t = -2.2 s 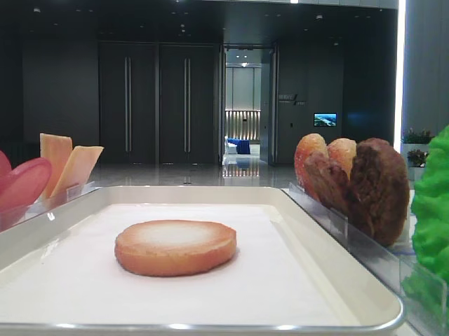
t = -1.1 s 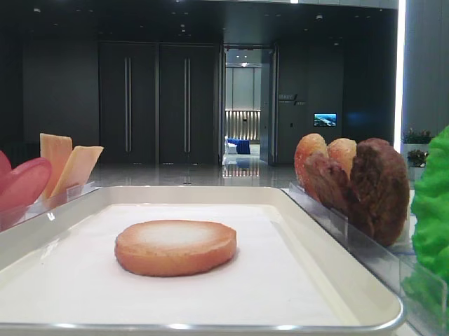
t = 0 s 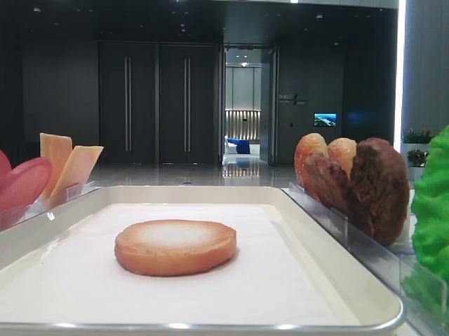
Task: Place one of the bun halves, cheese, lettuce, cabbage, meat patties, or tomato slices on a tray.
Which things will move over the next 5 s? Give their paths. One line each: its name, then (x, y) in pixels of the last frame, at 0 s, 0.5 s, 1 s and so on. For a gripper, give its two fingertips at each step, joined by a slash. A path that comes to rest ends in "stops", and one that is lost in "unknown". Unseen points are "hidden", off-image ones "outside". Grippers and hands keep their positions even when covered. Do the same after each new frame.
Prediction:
green lettuce leaf: (446, 209) (446, 209) (446, 209) (447, 209) (446, 185) (439, 125) (414, 58) (380, 43) (251, 20) (148, 52) (138, 120)
robot's right gripper: outside outside outside outside outside outside outside outside outside outside (142, 53)/(143, 55)

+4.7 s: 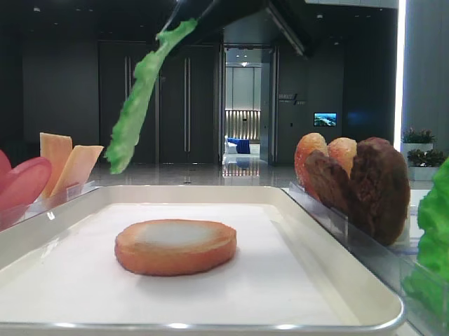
green lettuce leaf: (142, 92) (135, 143) (134, 175) (157, 211) (164, 231) stops
robot's right gripper: (146, 34)/(147, 36) (140, 85)/(141, 86) (138, 124)/(140, 125) (157, 141)/(185, 158) (181, 59)/(233, 93) (277, 28)/(321, 44) (376, 33)/(417, 39) outside outside stops

